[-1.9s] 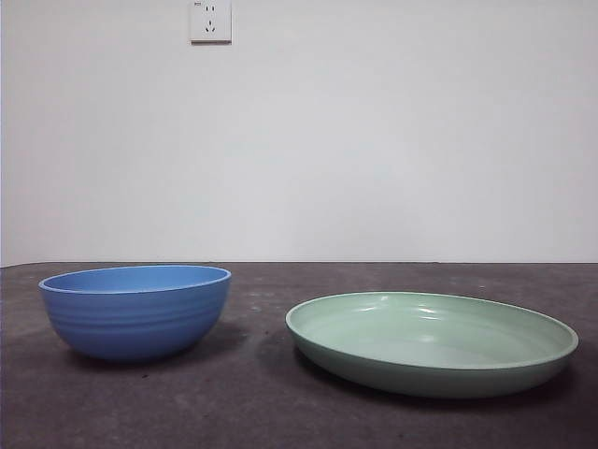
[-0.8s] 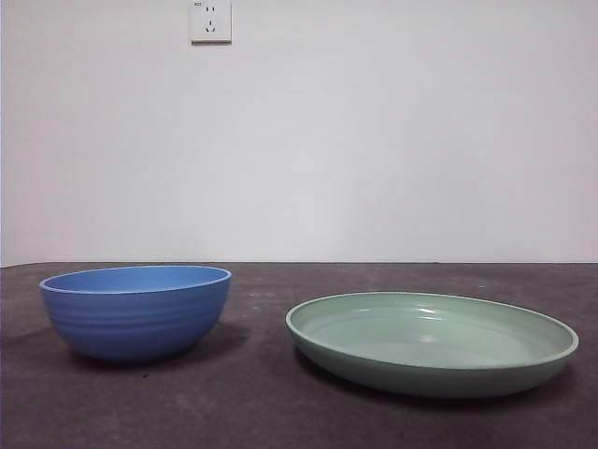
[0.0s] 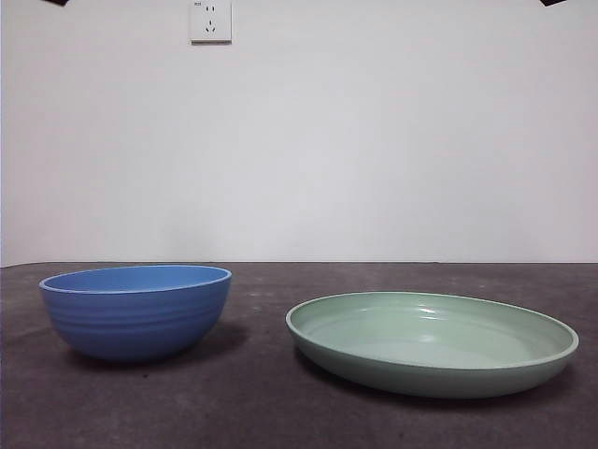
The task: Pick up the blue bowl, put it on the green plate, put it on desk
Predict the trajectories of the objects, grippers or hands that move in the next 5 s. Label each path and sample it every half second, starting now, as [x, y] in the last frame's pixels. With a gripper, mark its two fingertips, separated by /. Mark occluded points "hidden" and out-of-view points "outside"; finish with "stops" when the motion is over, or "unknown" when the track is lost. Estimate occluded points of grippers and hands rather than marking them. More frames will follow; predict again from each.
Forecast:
blue bowl: [136, 312] [136, 312] [136, 312] [136, 312] [136, 312] [136, 312] [130, 309] [174, 258] [333, 240] [414, 292] [419, 309]
left gripper: [67, 1]/[63, 6] [66, 9]/[58, 18] [43, 38]/[39, 44] [37, 55]/[31, 60] [82, 106]/[59, 99] [104, 217]/[34, 244] [92, 287]/[33, 312] [111, 247]/[98, 247] [263, 223]/[253, 223] [340, 271]/[330, 271] [391, 230]/[323, 246]
right gripper: [541, 1]/[546, 6] [548, 4]/[555, 13] [569, 33]/[575, 40] [577, 45]/[583, 52] [580, 49]/[586, 55] [582, 50]/[588, 58] [583, 51]/[590, 59] [583, 51]/[590, 59] outside outside outside

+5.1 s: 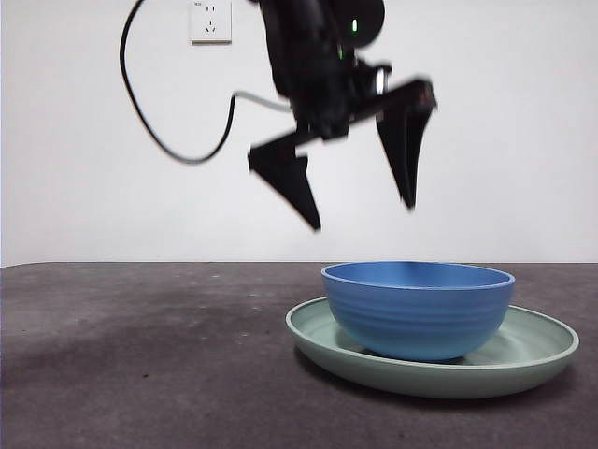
blue bowl: [419, 310] [419, 310] [419, 310] [419, 310] [419, 310] [419, 310] [419, 310] [415, 308] [406, 304] [327, 264] [250, 264]
green plate: [432, 344] [432, 344] [432, 344] [432, 344] [432, 344] [432, 344] [432, 344] [429, 344] [422, 342] [337, 299] [256, 297]
left gripper: [410, 208]/[318, 230] [364, 22]/[278, 76] outside outside outside outside outside outside outside outside outside
right gripper: outside outside outside outside outside [551, 244]/[596, 253] [521, 310]/[586, 319] [511, 326]/[559, 332] [508, 321]/[531, 323] [433, 283]/[446, 281] [361, 286]/[374, 285]

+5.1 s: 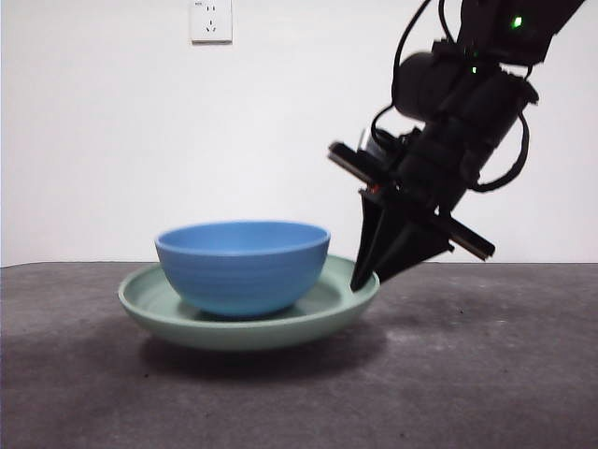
blue bowl: [243, 268] [249, 296] stops
green plate: [249, 300] [255, 327] stops
right gripper: [354, 290]/[367, 289] [361, 317]/[375, 315] [364, 247]/[421, 271] outside outside outside outside outside outside outside outside

